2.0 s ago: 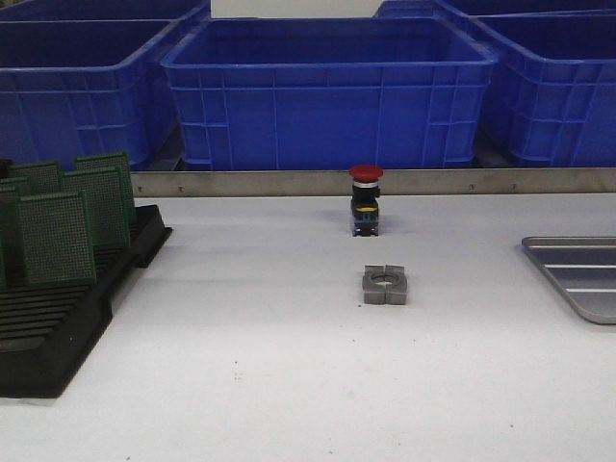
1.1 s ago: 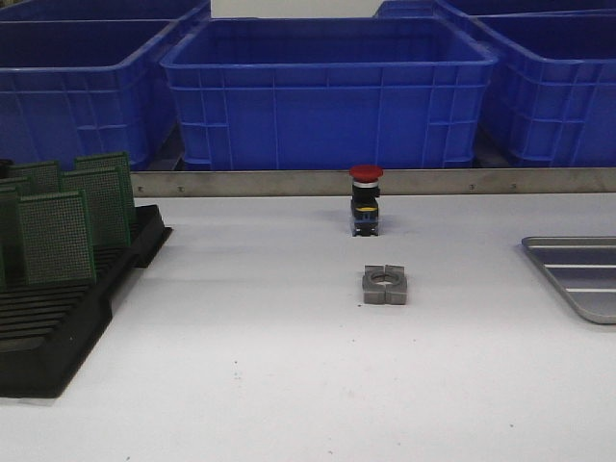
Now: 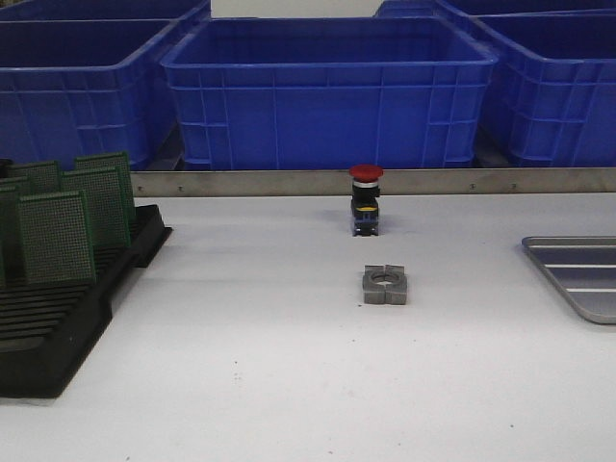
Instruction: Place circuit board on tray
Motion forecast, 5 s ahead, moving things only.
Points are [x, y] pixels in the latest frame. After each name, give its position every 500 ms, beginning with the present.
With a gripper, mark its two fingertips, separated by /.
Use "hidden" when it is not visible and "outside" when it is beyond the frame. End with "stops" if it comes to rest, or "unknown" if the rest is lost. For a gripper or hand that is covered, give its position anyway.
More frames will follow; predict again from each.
green circuit board: [57, 238] [57, 238] [57, 238] [57, 238] [57, 238] [55, 238] [63, 203] [145, 125] [256, 85] [277, 87] [277, 87]
robot's left gripper: outside outside outside [31, 133]/[2, 158] [52, 184]/[20, 209] [49, 221]/[30, 237] [47, 213]/[46, 213] [116, 96]/[115, 97] [256, 85]/[256, 85] stops

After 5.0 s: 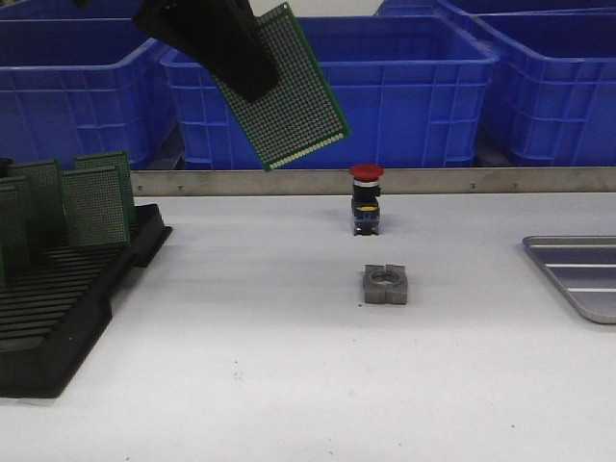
green circuit board: [277, 87] [277, 87] [277, 87] [279, 85] [325, 67] [401, 37] [508, 42] [580, 184] [600, 254] [596, 271] [597, 276]
robot's left gripper: [260, 85]/[259, 85] [260, 85]/[259, 85] [260, 85]/[259, 85] [261, 84]/[261, 84] [260, 85]/[259, 86] [275, 72]/[253, 93] [276, 71]/[256, 90] [275, 71]/[257, 89] [275, 72]/[258, 88] [275, 72]/[258, 88] [266, 76]/[247, 94]
robot's right gripper: outside outside [423, 104]/[449, 99] [311, 115]/[332, 110] [314, 115]/[314, 115] [328, 106]/[329, 106] [597, 45]/[598, 46] outside outside [614, 224]/outside outside

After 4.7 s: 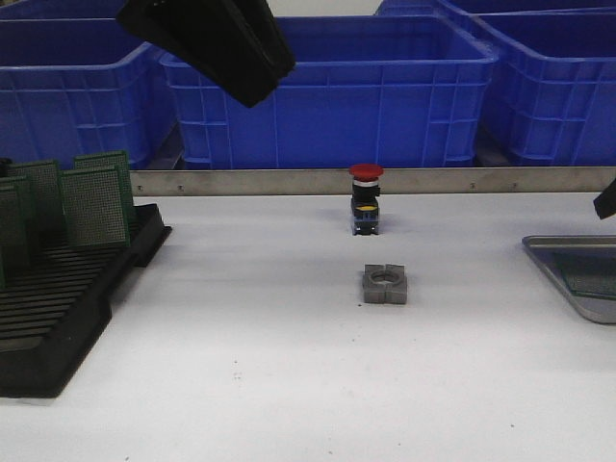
green circuit board: [95, 208] [95, 208] [95, 208] [95, 208] [106, 190] [160, 98] [214, 7] [281, 46] [336, 77] [341, 73] [343, 72]
robot's left gripper: [275, 72]/[258, 88] [216, 73]/[194, 97] [79, 97]/[67, 122] [78, 165]/[66, 189] [80, 198]/[72, 213] [104, 141]/[104, 141] [197, 9]/[197, 9] [304, 93]/[304, 93] [310, 88]/[310, 88] [317, 82]/[317, 82] [317, 82]/[317, 82]
robot's right gripper: outside outside outside outside outside outside outside [575, 124]/[606, 156] [473, 73]/[480, 88] [398, 60]/[409, 66] [374, 91]/[383, 94]

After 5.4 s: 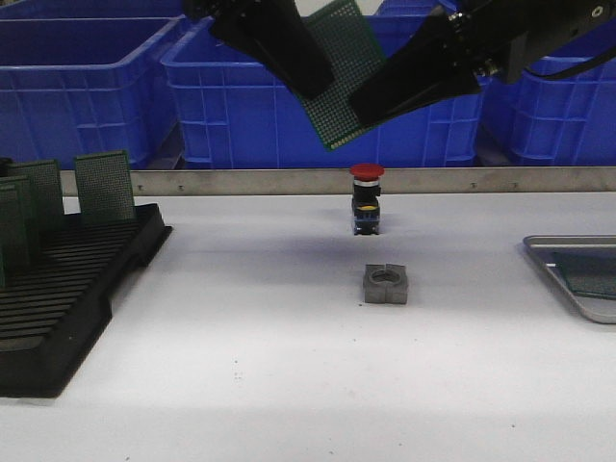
green circuit board: [343, 72] [378, 78] [544, 118] [604, 210] [601, 251] [590, 272] stops
robot's left gripper: [316, 83]/[316, 83] [316, 78]/[320, 84] [317, 78]/[320, 84] [317, 77]/[321, 84] [317, 77]/[321, 84] [317, 77]/[321, 84] [315, 61]/[327, 65] outside outside outside outside
robot's right gripper: [376, 94]/[377, 94] [406, 100]/[406, 100] [612, 108]/[613, 108] outside outside [612, 236]/outside outside [583, 8]/outside outside outside outside

